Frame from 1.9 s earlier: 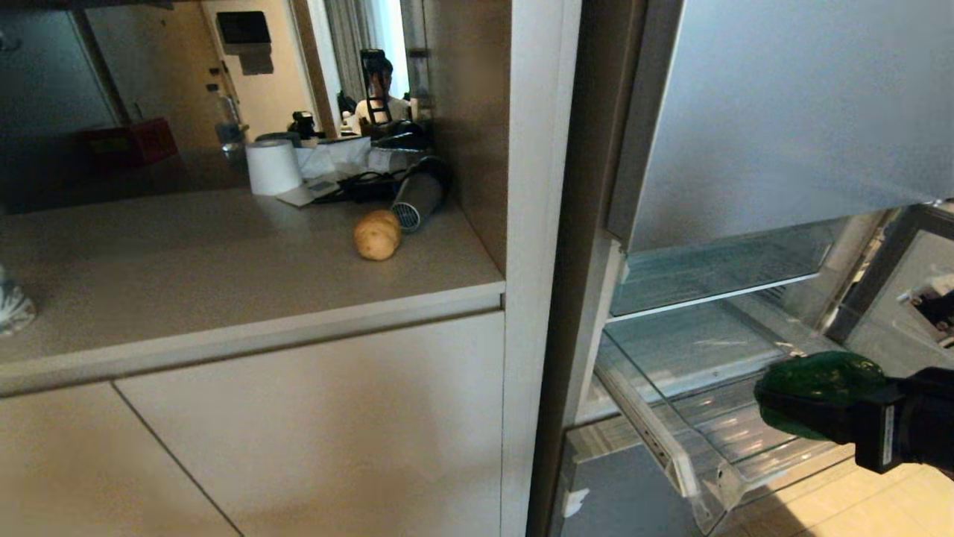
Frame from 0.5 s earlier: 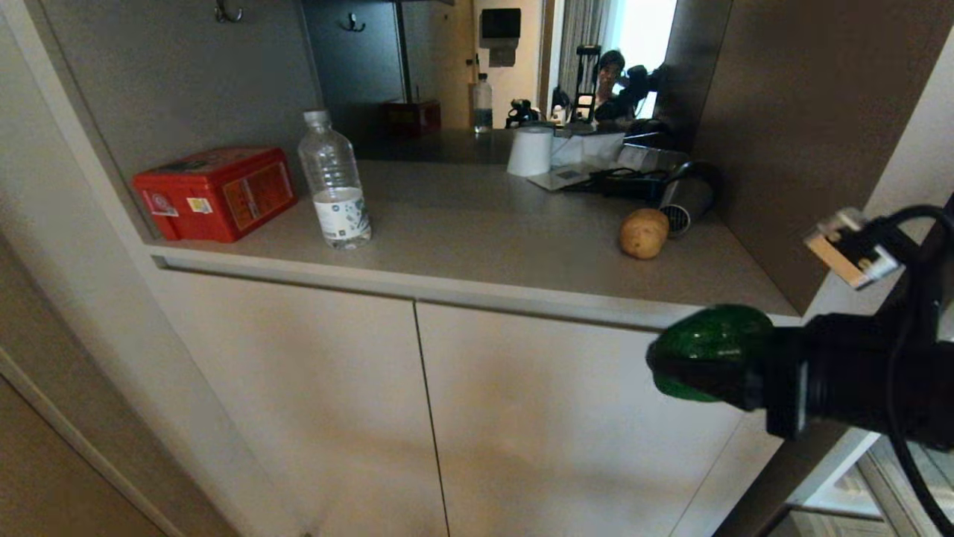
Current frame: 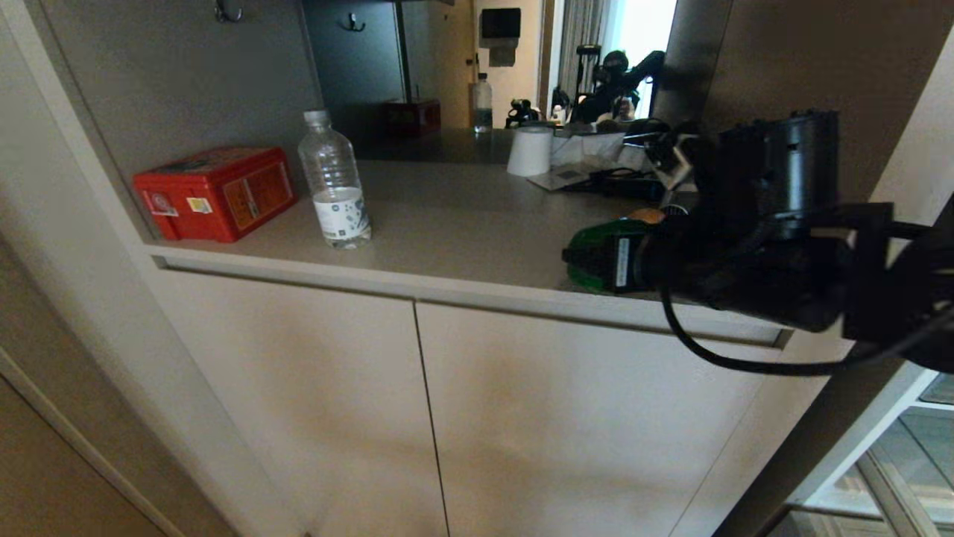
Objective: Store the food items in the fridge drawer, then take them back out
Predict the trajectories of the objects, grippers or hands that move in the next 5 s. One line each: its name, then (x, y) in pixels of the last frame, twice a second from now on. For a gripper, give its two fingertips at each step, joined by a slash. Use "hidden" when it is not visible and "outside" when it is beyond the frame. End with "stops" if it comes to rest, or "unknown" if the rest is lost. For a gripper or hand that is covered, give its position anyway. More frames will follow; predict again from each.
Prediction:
green bell pepper: (611, 255) (572, 230) (574, 220) stops
right gripper: (562, 255)/(581, 240) (528, 227)/(553, 214) (533, 218)/(562, 204) (541, 211)/(571, 199) (544, 207)/(576, 198) (543, 207)/(581, 195) (542, 207)/(585, 191) (541, 199)/(587, 182) (545, 186)/(591, 169) (577, 179)/(621, 165) (710, 262)/(737, 255)

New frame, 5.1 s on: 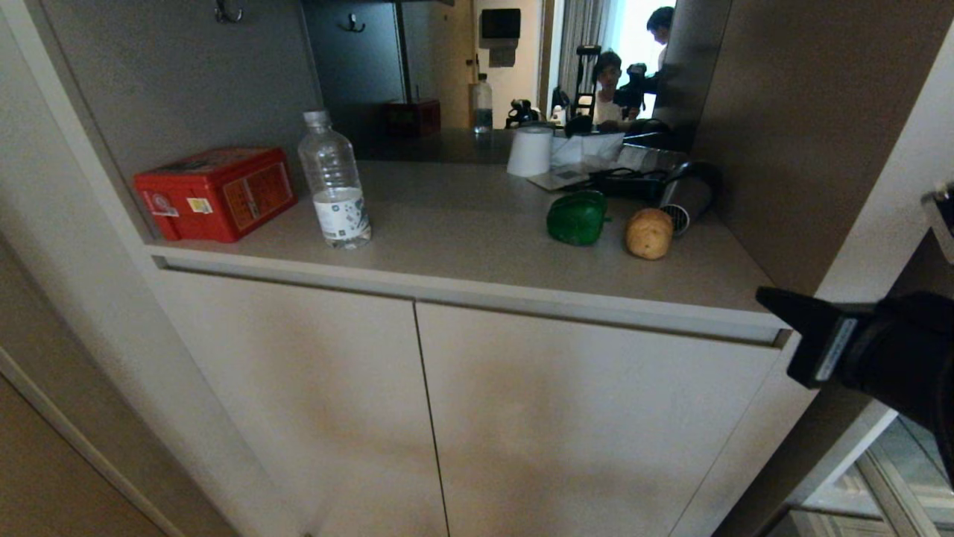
green bell pepper: (577, 218) (572, 218) (502, 216) (343, 231) (231, 246) (185, 254) stops
clear plastic fridge drawer: (912, 486) (910, 485) (876, 470) (780, 420) (701, 387) (663, 374) (663, 374) (663, 374) (662, 372) (637, 349) (612, 324)
silver fridge door: hidden hidden hidden (894, 328) (871, 327) (853, 325) stops
right gripper: (757, 295)/(778, 291) (779, 375)/(790, 372) (787, 409)/(796, 406) (799, 421)/(807, 417) (818, 426)/(825, 421) (822, 420)/(828, 415) (806, 405)/(812, 401) (789, 390)/(795, 387) (762, 374)/(768, 371) (720, 341)/(726, 338) (679, 314)/(685, 311)

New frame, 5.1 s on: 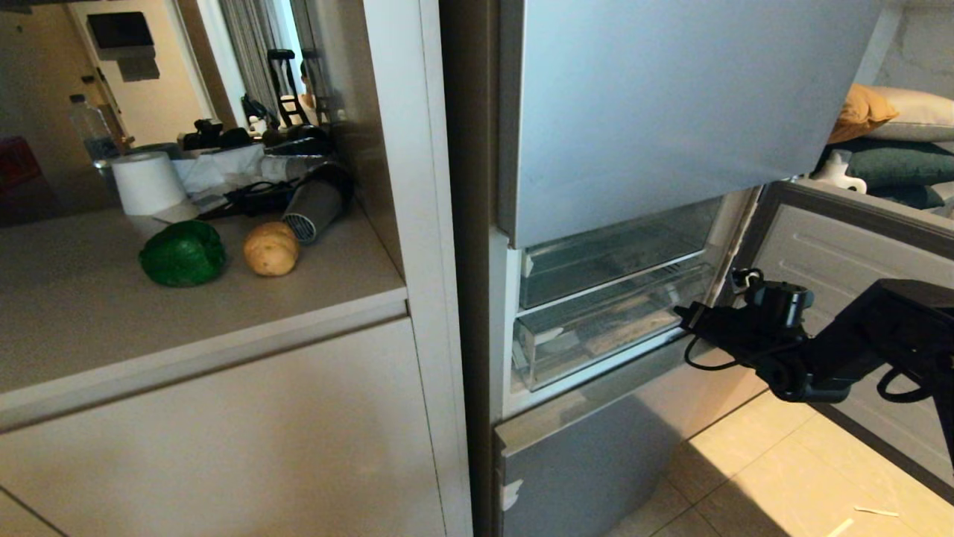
right gripper: (674, 310)/(680, 307) (670, 305)/(676, 302) (748, 347)/(754, 343) (831, 392)/(837, 388) (893, 425)/(899, 421) outside outside outside outside outside outside

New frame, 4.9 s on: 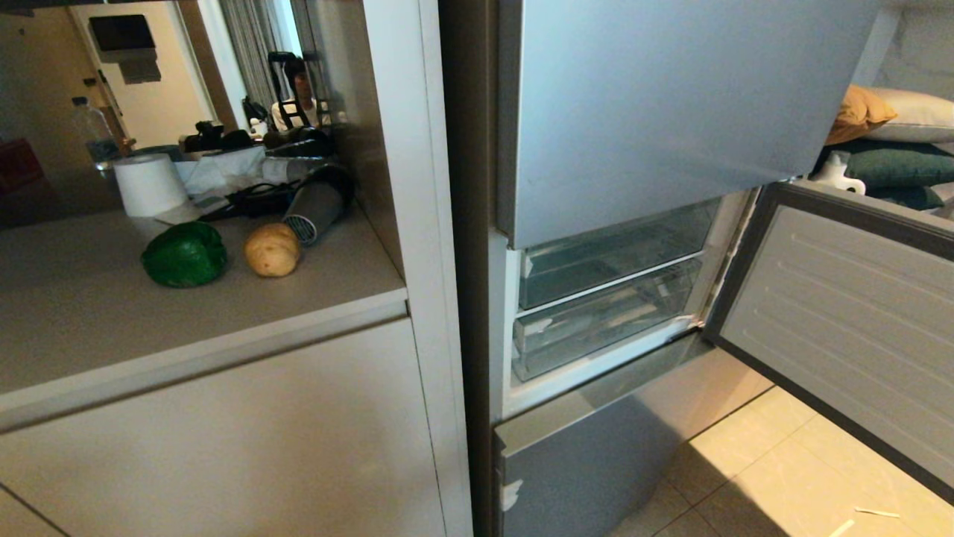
green bell pepper: (185, 254) (185, 254) (185, 254) (185, 254) (185, 254) (185, 254) (185, 254) (185, 254) (177, 255) (111, 277) (7, 325)
clear plastic fridge drawer: (604, 316) (604, 316) (604, 316) (604, 316) (604, 316) (604, 316) (604, 316) (604, 316) (599, 316) (559, 316) (483, 319)
silver fridge door: (853, 325) (853, 328) (850, 342) (850, 352) (851, 352) (851, 352) (851, 352) (851, 352) (849, 353) (827, 354) (779, 350)

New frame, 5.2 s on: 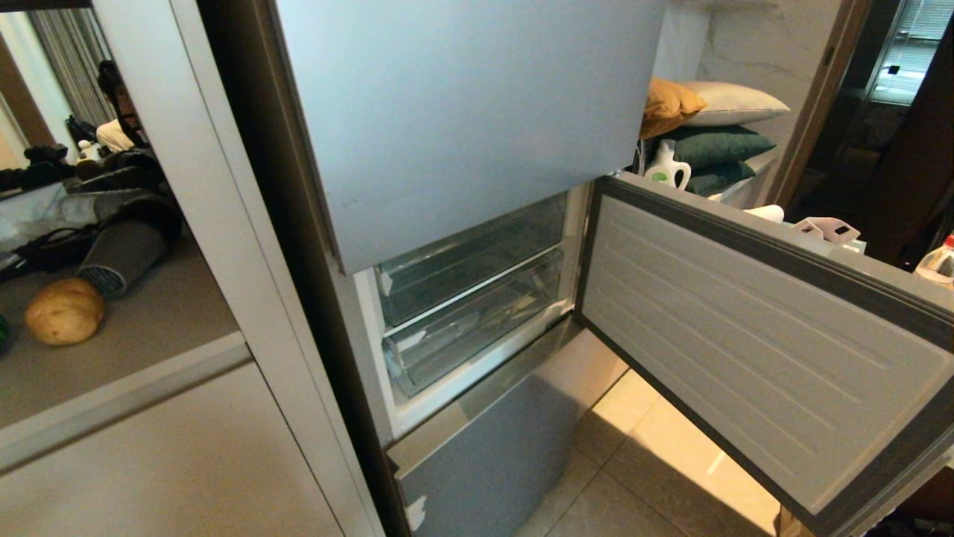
silver fridge door: (771, 349) (771, 349) (766, 353) (760, 356) (746, 360) (677, 363) (608, 365) (568, 368) (525, 348) (489, 310) (489, 310)
right gripper: outside outside outside outside outside outside (784, 388)/(789, 382) (632, 353)/(636, 348) (554, 332)/(559, 328) (552, 323)/(556, 318) (702, 370)/(707, 365)

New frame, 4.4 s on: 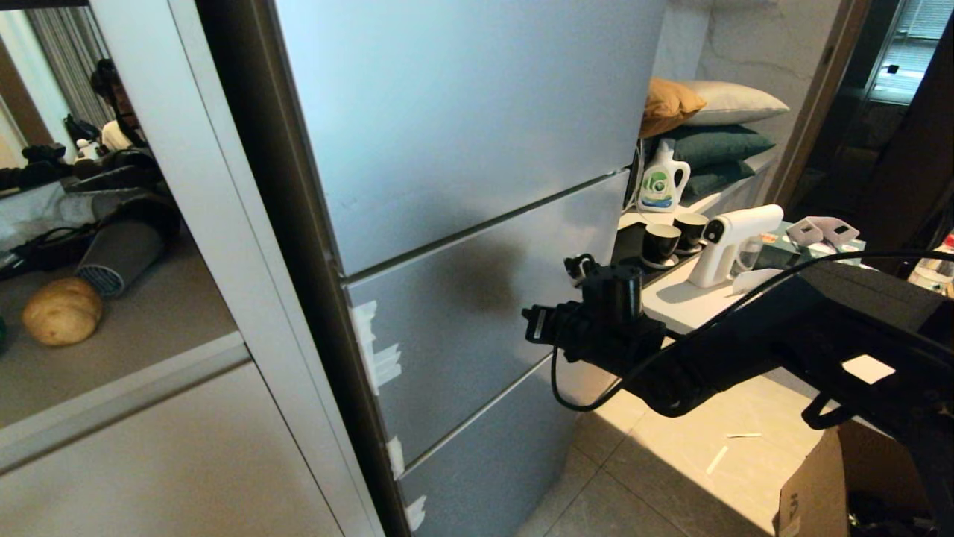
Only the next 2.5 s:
right gripper: (522, 313)/(526, 309) (672, 361)/(677, 356) (821, 408)/(827, 403) (944, 462)/(948, 456) outside outside

